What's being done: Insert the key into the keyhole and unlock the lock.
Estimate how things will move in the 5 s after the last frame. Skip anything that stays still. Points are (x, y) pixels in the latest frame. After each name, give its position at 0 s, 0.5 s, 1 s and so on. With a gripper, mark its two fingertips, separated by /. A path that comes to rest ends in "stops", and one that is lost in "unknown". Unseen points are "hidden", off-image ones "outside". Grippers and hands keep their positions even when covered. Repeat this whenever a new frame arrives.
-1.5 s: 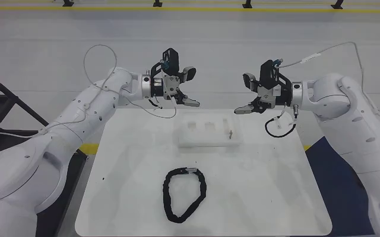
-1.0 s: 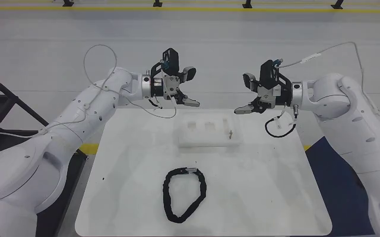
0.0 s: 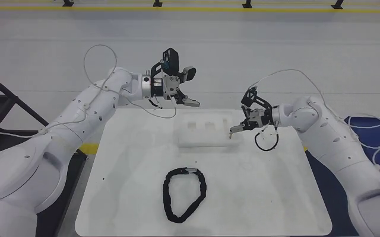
small silver key: (230, 134) (230, 134) (230, 134) (230, 134) (230, 134) (230, 134) (230, 133) (226, 127) (223, 122) (229, 122) (234, 122)
robot's right gripper: (231, 131)/(240, 111) (220, 137)/(238, 125) (214, 136)/(235, 131) (214, 136)/(235, 132) (212, 137)/(235, 131) (220, 138)/(232, 135) (229, 135)/(229, 135) (227, 125)/(227, 125) (218, 122)/(218, 122) (220, 131)/(220, 131) (238, 120)/(238, 120)

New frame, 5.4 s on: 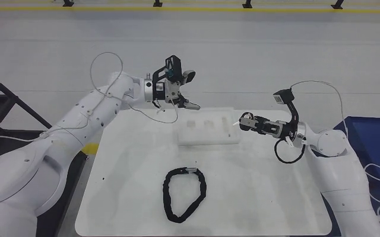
small silver key: (239, 123) (239, 123) (239, 123) (239, 123) (239, 123) (239, 123) (239, 123) (238, 123) (234, 128) (233, 131) (231, 134)
black chain lock: (184, 194) (184, 194) (184, 194) (184, 194) (184, 194) (184, 194) (185, 193) (192, 187) (207, 166) (210, 159) (212, 157)
robot's left gripper: (195, 74)/(199, 111) (191, 118)/(188, 151) (190, 134)/(185, 166) (190, 140)/(186, 172) (188, 156)/(182, 187) (191, 158)/(184, 188) (193, 171)/(192, 172) (202, 164)/(202, 165) (211, 149)/(211, 150) (213, 143)/(213, 145) (212, 135)/(213, 136)
robot's right gripper: (238, 120)/(238, 120) (238, 120)/(238, 120) (238, 120)/(238, 120) (238, 120)/(238, 120) (238, 120)/(238, 120) (238, 120)/(238, 120) (238, 120)/(238, 120) (238, 120)/(238, 120) (233, 124)/(234, 124) (232, 128)/(232, 128) (227, 135)/(228, 135)

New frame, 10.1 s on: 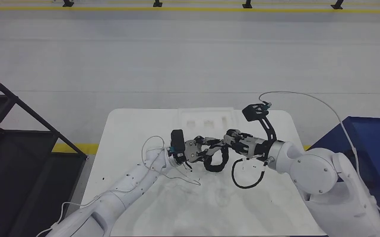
small silver key: (224, 141) (223, 142) (223, 142) (217, 192) (231, 197) stops
black chain lock: (216, 156) (217, 156) (217, 156) (215, 155) (209, 154) (201, 153) (185, 149) (177, 146) stops
robot's left gripper: (222, 143)/(222, 144) (224, 144)/(224, 145) (223, 143)/(224, 145) (221, 141)/(221, 142) (209, 137)/(209, 138) (200, 138)/(200, 139) (184, 131)/(184, 132) (180, 130)/(180, 131) stops
robot's right gripper: (223, 137)/(223, 137) (221, 138)/(222, 138) (220, 138)/(223, 137) (225, 132)/(225, 132) (239, 134)/(240, 134) (234, 168)/(234, 168) (234, 185)/(234, 185) (231, 187)/(231, 187) (225, 203)/(229, 195) (227, 206)/(230, 197) (227, 201)/(227, 200)

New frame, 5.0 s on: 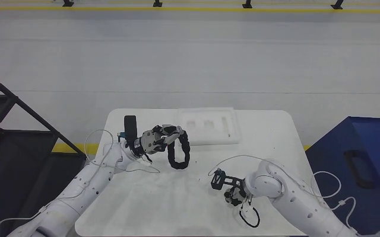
small silver key: (230, 197) (222, 190) (223, 150) (225, 142) (227, 133) (227, 128) (227, 127) (227, 126) (229, 128) (232, 130) (231, 131)
robot's right gripper: (227, 201)/(227, 200) (223, 187)/(223, 187) (221, 149)/(221, 149) (225, 130)/(225, 130) (228, 128)/(228, 128) (228, 124)/(228, 124) (226, 123)/(226, 123) (226, 123)/(226, 123) (228, 123)/(228, 123) (232, 127)/(233, 127) (231, 127)/(231, 127)

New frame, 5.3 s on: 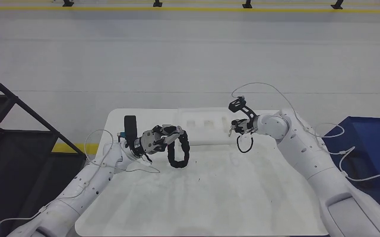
robot's right gripper: (231, 127)/(231, 127) (229, 126)/(230, 126) (229, 126)/(229, 126) (230, 126)/(230, 125) (230, 126)/(230, 126) (231, 129)/(232, 129) (228, 128)/(232, 125) (232, 136)/(239, 120) (229, 137)/(234, 124) (228, 136)/(231, 129) (230, 131)/(230, 131)

